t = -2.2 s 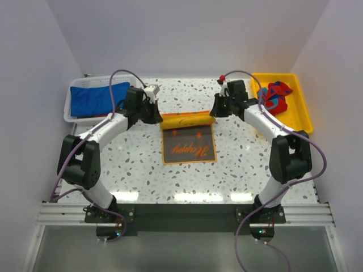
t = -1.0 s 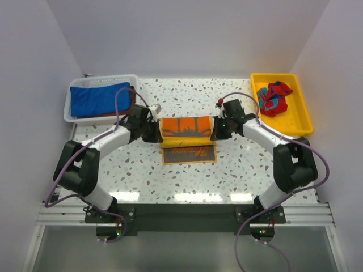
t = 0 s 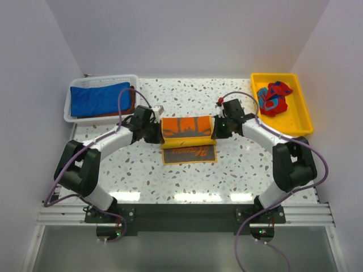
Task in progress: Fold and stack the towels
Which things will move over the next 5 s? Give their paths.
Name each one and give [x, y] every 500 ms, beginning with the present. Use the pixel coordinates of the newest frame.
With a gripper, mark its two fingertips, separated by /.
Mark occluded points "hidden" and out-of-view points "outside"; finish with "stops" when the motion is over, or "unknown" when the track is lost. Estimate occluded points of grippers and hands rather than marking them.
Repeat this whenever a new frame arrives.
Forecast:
orange and grey towel: [188, 140] [189, 140] [190, 140] [190, 140] [191, 141] [195, 145] [196, 147] [194, 150] [193, 155] stops
robot's left gripper: [164, 142]/[164, 142] [164, 149]/[164, 149] [157, 151]/[168, 152] [166, 140]/[174, 142] [170, 165]/[173, 166] [166, 173]/[172, 174] [176, 125]/[182, 125] [176, 130]/[179, 130] [164, 138]/[173, 139] [162, 121]/[173, 131] [165, 127]/[172, 135]
robot's right gripper: [212, 138]/[212, 138] [213, 143]/[213, 143] [211, 147]/[216, 146] [207, 138]/[211, 137] [213, 157]/[216, 156] [217, 164]/[221, 163] [213, 127]/[216, 127] [216, 130]/[218, 130] [212, 133]/[217, 133] [212, 126]/[217, 121] [211, 130]/[214, 126]

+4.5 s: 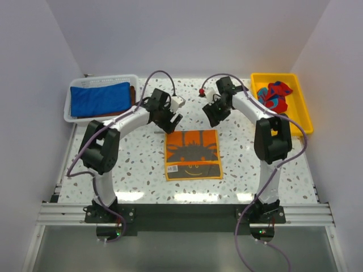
orange and grey towel: [193, 155] [193, 155] [193, 155] [193, 155] [192, 153] [192, 149] [193, 147] [193, 152] [194, 155] stops
robot's left gripper: [162, 121]/[173, 131] [165, 127]/[172, 135] [166, 129]/[173, 136] [167, 130]/[170, 134] [168, 131]/[168, 131] [167, 123]/[167, 123] [165, 125]/[165, 125] [168, 143]/[168, 143] [167, 152]/[167, 152] [167, 157]/[167, 157] [165, 164]/[171, 167]
robot's right gripper: [212, 126]/[217, 121] [211, 130]/[214, 126] [213, 132]/[213, 132] [213, 133]/[213, 133] [213, 132]/[213, 132] [214, 122]/[214, 122] [214, 124]/[214, 124] [218, 134]/[218, 134] [218, 146]/[218, 146] [219, 148]/[219, 148] [216, 156]/[221, 154]

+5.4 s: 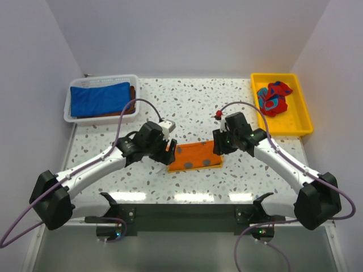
robot's left gripper: [162, 154]/[175, 160] [172, 164]/[176, 165] [165, 169]/[170, 169] [170, 150]/[175, 150] [163, 151]/[171, 151] [124, 137]/[143, 132] [112, 149]/[130, 143] [116, 151]/[134, 144] [143, 154]/[157, 146] [142, 156]/[157, 147] [118, 146]/[135, 138]
robot's right gripper: [214, 152]/[219, 150] [214, 162]/[217, 162] [215, 161]/[220, 161] [212, 145]/[215, 145] [212, 146]/[216, 145] [173, 164]/[185, 154] [165, 177]/[171, 168] [168, 170]/[168, 170] [169, 160]/[169, 160] [168, 166]/[169, 165] [162, 171]/[168, 164]

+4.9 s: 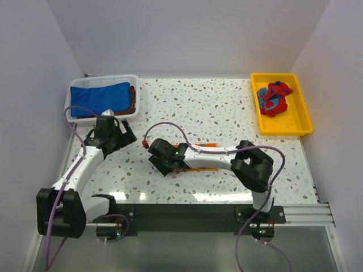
orange and grey towel: [193, 158] [192, 158] [192, 158] [192, 159] [191, 159] [190, 160] [180, 150] [151, 115] [122, 92] [108, 97] [103, 99]
robot's left gripper: [119, 147]/[136, 138] [118, 148]/[135, 140] [121, 153]/[138, 147] [142, 158]/[156, 150] [157, 161]/[170, 153] [166, 160]/[169, 158] [163, 139]/[163, 139] [128, 89]/[128, 89] [102, 86]/[102, 86] [83, 94]/[88, 93] [69, 96]/[88, 93]
robot's right gripper: [163, 170]/[168, 164] [163, 173]/[169, 166] [165, 167]/[165, 167] [167, 168]/[167, 168] [167, 166]/[167, 166] [165, 166]/[165, 166] [163, 165]/[177, 154] [182, 161]/[198, 151] [188, 162]/[203, 150] [189, 162]/[204, 150] [196, 156]/[213, 145]

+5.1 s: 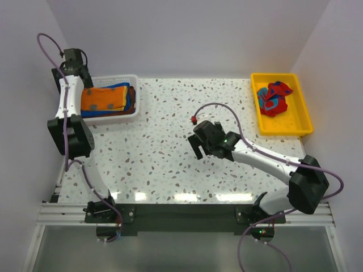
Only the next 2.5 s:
robot's left gripper: [64, 92]/[84, 88] [99, 95]/[108, 92] [119, 107]/[127, 105] [100, 87]/[120, 81] [78, 108]/[102, 102] [72, 143]/[95, 134]
robot's right gripper: [200, 151]/[217, 142] [209, 143]/[227, 137] [209, 146]/[228, 140] [213, 139]/[232, 135] [241, 119]/[265, 122] [274, 135]/[298, 141]

